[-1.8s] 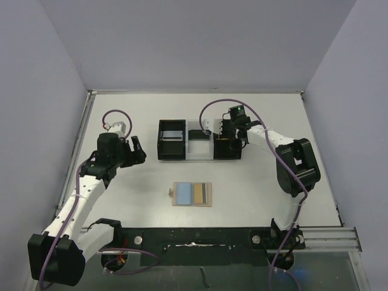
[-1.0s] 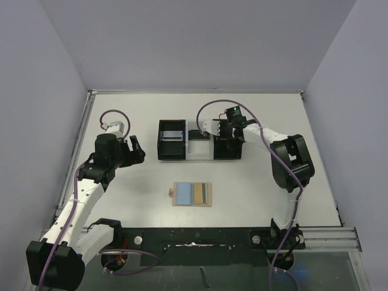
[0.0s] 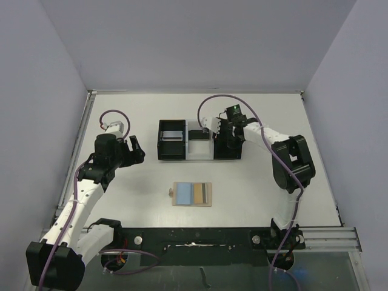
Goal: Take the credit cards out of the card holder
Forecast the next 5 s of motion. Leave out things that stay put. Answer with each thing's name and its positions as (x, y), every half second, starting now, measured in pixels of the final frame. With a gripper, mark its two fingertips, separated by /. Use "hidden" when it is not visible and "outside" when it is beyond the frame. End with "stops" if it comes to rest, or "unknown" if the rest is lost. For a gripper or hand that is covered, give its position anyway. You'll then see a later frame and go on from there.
robot's left gripper: (128, 156)/(144, 153) (129, 156)/(144, 153) (137, 157)/(152, 155) (172, 168)/(183, 170) (191, 181)/(197, 181) (191, 188)/(197, 187) (192, 188)/(197, 187) (192, 189)/(196, 188) (193, 192)/(195, 191) stops
robot's right gripper: (224, 136)/(225, 129) (227, 124)/(244, 109) (241, 136)/(259, 141) (218, 170)/(232, 176) (215, 177)/(222, 180) (207, 182)/(210, 183) (205, 189)/(206, 190) (206, 192)/(208, 193) (205, 189)/(207, 190) (202, 189)/(204, 190) (201, 189)/(202, 190)

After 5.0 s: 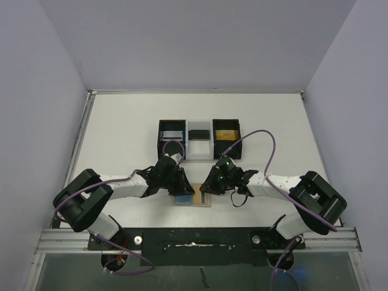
gold card with black stripe: (200, 193) (199, 193) (198, 194) (197, 194) (196, 194) (196, 194) (195, 194) (193, 193) (192, 193) stops
robot's left gripper: (192, 193)/(194, 192) (192, 193)/(194, 192) (192, 193)/(194, 192) (191, 193)/(191, 193) (189, 193)/(189, 193) (191, 194)/(193, 193) (191, 194)/(191, 194) (188, 193)/(188, 193) (188, 193)/(188, 193) (186, 191)/(186, 191) (185, 191)/(185, 191)

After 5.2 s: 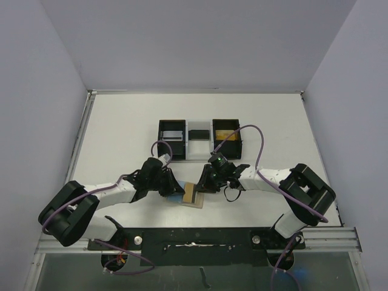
gold card with black stripe: (190, 193) (189, 193) (188, 193) (188, 193) (188, 193) (187, 193) (184, 193) (184, 193) (184, 191) (179, 184) (180, 175)
robot's left gripper: (185, 192)/(185, 192) (182, 188)/(182, 188) (181, 190)/(183, 189) (180, 193)/(184, 191) (184, 193)/(186, 192) (182, 193)/(182, 193) (180, 193)/(180, 193) (181, 193)/(182, 192) (182, 192)/(182, 192) (177, 184)/(177, 184) (177, 177)/(177, 177)
robot's right gripper: (195, 190)/(198, 191) (196, 190)/(198, 190) (192, 185)/(195, 185) (192, 192)/(194, 193) (192, 192)/(194, 193) (192, 191)/(195, 192) (191, 190)/(194, 191) (186, 192)/(189, 194) (186, 192)/(189, 193) (186, 178)/(195, 180) (202, 169)/(212, 174)

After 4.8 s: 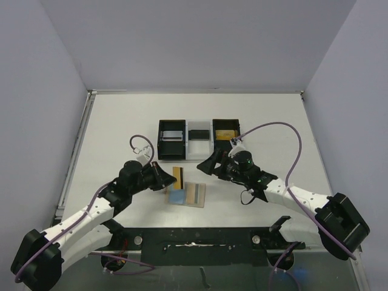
gold card with black stripe: (178, 178) (183, 171) (188, 167) (190, 166) (191, 166) (211, 147) (215, 144) (219, 141) (222, 139) hidden hidden
robot's left gripper: (177, 179)/(177, 179) (180, 172)/(180, 172) (186, 169)/(186, 169) (187, 168)/(187, 168) (188, 168)/(188, 168) (173, 163)/(182, 162) (138, 161)/(153, 158) (136, 159)/(149, 157) stops
robot's right gripper: (197, 167)/(209, 171) (200, 163)/(206, 164) (197, 165)/(201, 164) (194, 168)/(194, 168) (193, 168)/(193, 168) (213, 148)/(213, 148) (236, 137)/(236, 137) (229, 135)/(229, 135) (228, 132)/(228, 132) (225, 127)/(225, 127) (224, 130)/(224, 129)

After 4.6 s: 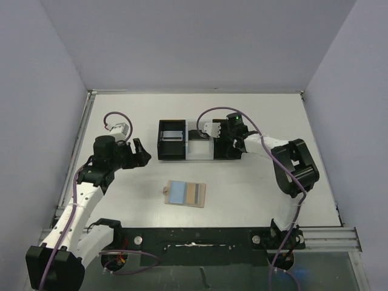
robot's left gripper: (136, 157)/(150, 156) (137, 157)/(151, 156) (138, 158)/(152, 157) (139, 158)/(152, 157) (140, 158)/(154, 157) (144, 160)/(157, 159) (160, 171)/(172, 170) (178, 180)/(188, 180) (175, 185)/(186, 184) (170, 190)/(180, 188) (171, 192)/(178, 191)
robot's right gripper: (225, 128)/(225, 128) (224, 132)/(225, 131) (224, 136)/(225, 130) (225, 137)/(226, 130) (223, 115)/(233, 104) (225, 126)/(242, 125) (207, 164)/(218, 170) (201, 178)/(207, 182) (194, 180)/(198, 183) (194, 187)/(199, 189) (194, 188)/(197, 190)

